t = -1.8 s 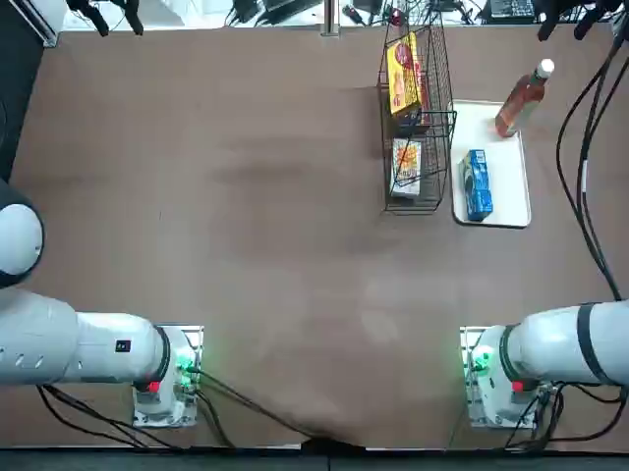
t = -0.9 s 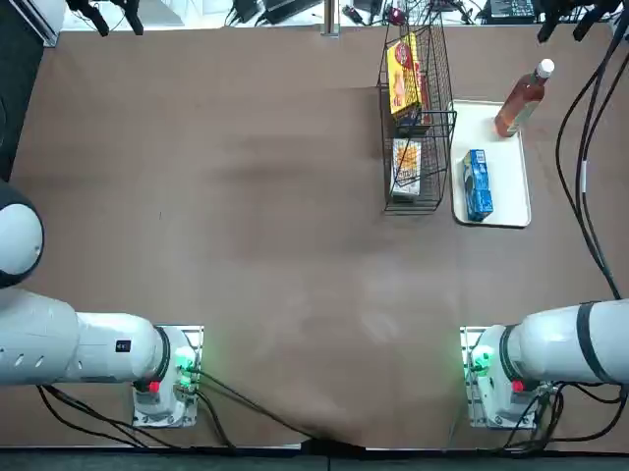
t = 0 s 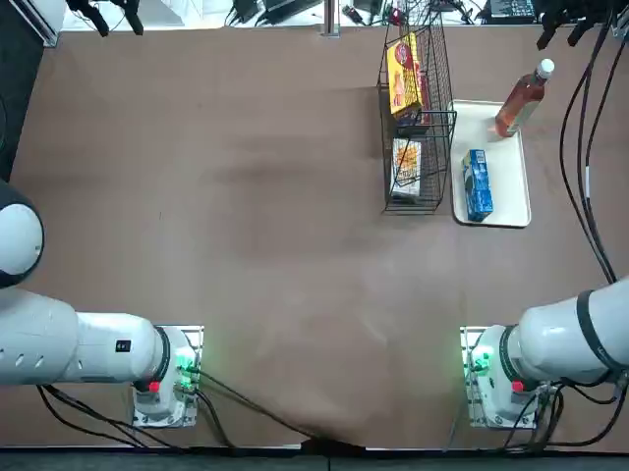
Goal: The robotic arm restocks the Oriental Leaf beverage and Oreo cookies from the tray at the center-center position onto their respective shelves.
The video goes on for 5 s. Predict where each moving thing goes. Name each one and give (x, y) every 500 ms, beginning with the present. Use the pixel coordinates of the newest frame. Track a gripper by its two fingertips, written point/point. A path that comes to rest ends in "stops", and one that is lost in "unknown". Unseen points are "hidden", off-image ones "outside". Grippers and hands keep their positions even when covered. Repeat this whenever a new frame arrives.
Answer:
right gripper: (541, 47)/(571, 44) (541, 53)/(570, 51) (541, 60)/(569, 57) (537, 63)/(565, 61) (534, 67)/(561, 65) (531, 70)/(557, 69) (531, 74)/(556, 74) (531, 77)/(555, 78) (530, 79)/(553, 79) stops

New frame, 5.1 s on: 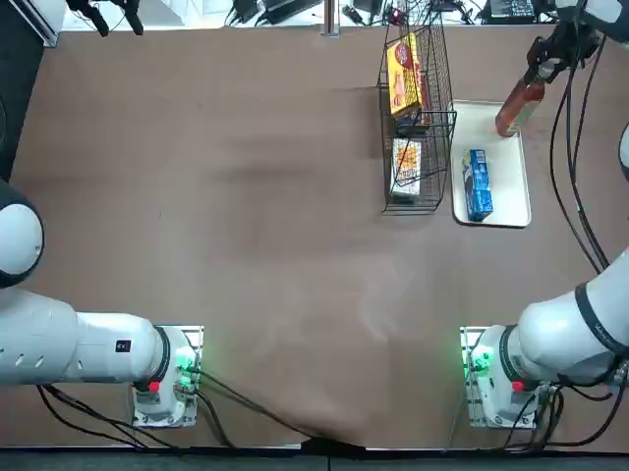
amber tea bottle with white cap: (522, 101) (522, 101) (522, 101) (522, 101) (523, 97) (525, 82) (515, 70) (515, 72) (512, 70) (502, 73) (489, 79)
right gripper: (527, 81)/(548, 81) (527, 81)/(547, 82) (527, 82)/(547, 83) (527, 82)/(546, 83) (529, 76)/(548, 79) (533, 59)/(552, 63) (526, 44)/(545, 52) (530, 41)/(548, 52) (533, 36)/(550, 50) (525, 37)/(541, 55) (516, 44)/(528, 65)

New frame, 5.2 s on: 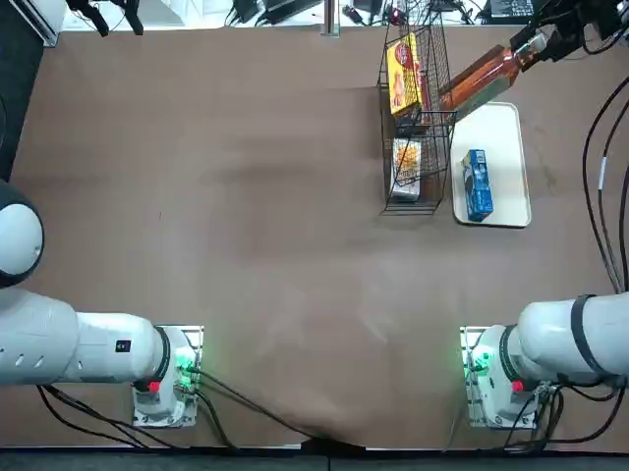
amber tea bottle with white cap: (486, 81) (468, 94) (457, 97) (445, 100) (437, 105) (430, 110) (429, 113) stops
right gripper: (513, 46)/(525, 69) (493, 62)/(504, 84) (481, 66)/(492, 88) (468, 71)/(480, 92) (459, 77)/(472, 98) (452, 82)/(464, 103) (449, 85)/(462, 105) (447, 88)/(460, 108) (445, 87)/(459, 108) (452, 71)/(467, 100) (466, 65)/(481, 95)

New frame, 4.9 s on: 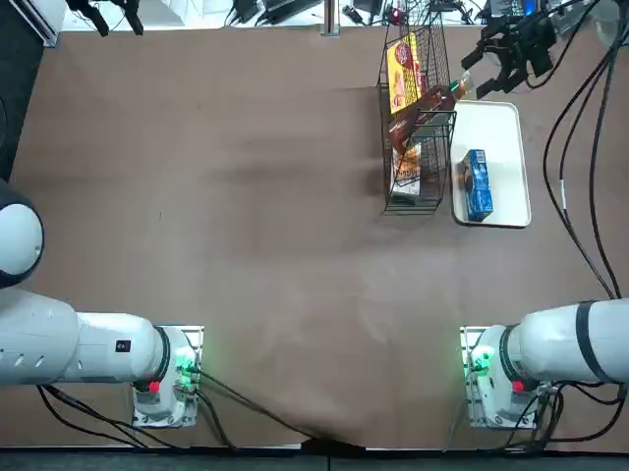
right gripper: (464, 66)/(479, 95) (479, 64)/(494, 93) (497, 90)/(517, 109) (501, 116)/(523, 126) (487, 132)/(509, 139) (473, 148)/(494, 153) (471, 160)/(491, 165) (470, 164)/(491, 169) (469, 171)/(491, 175) (469, 179)/(490, 181) (470, 179)/(489, 180)

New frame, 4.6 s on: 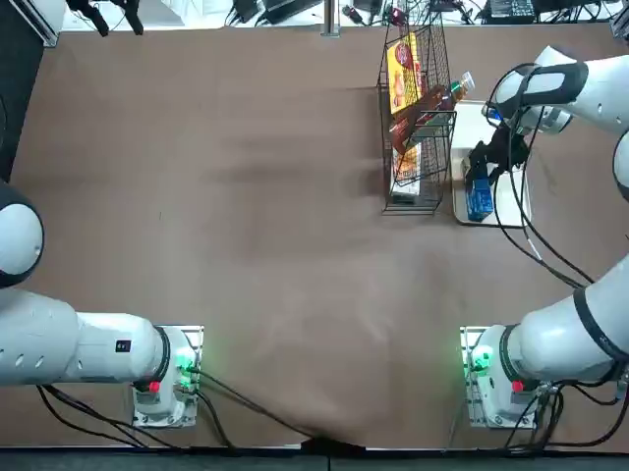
blue Oreo cookie box: (478, 184) (479, 182) (480, 179) (485, 170) (505, 127) (525, 85) (537, 47) (513, 33) (488, 20) (460, 28) (447, 36)
right gripper: (469, 181)/(489, 183) (470, 179)/(489, 179) (471, 178)/(489, 176) (475, 170)/(493, 166) (493, 128)/(515, 122) (511, 86)/(536, 78) (523, 48)/(550, 38) (499, 30)/(526, 21) (475, 13)/(501, 4) (446, 24)/(475, 14) (433, 31)/(465, 23)

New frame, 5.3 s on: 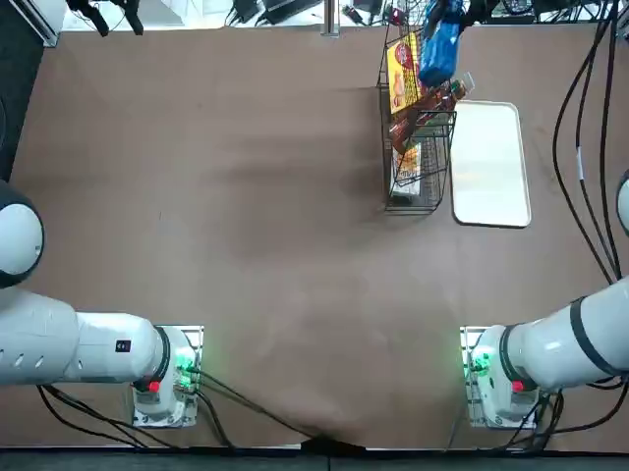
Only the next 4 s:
blue Oreo cookie box: (441, 40) (433, 43) (425, 45) (419, 47) stops
right gripper: (428, 35)/(460, 28) (440, 31)/(471, 28) (452, 27)/(482, 28) (464, 23)/(494, 27) (496, 24)/(533, 24) (523, 28)/(557, 28) (532, 28)/(566, 29) (536, 24)/(571, 25) (537, 24)/(572, 25)

